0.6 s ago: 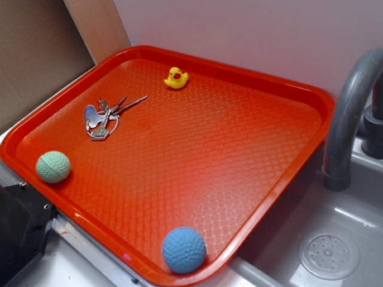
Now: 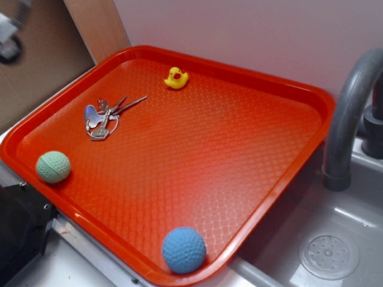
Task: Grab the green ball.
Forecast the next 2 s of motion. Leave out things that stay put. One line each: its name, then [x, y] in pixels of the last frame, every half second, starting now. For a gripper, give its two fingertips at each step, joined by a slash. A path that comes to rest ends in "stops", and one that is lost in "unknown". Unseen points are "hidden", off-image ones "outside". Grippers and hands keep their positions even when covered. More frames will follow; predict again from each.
green ball: [53, 167] [53, 167] [52, 167] [48, 125] [42, 54]
robot's right gripper: [4, 47]/[32, 61] [54, 127]/[82, 147] [60, 165]/[82, 188] [59, 164]/[75, 180] [64, 71]/[82, 79]

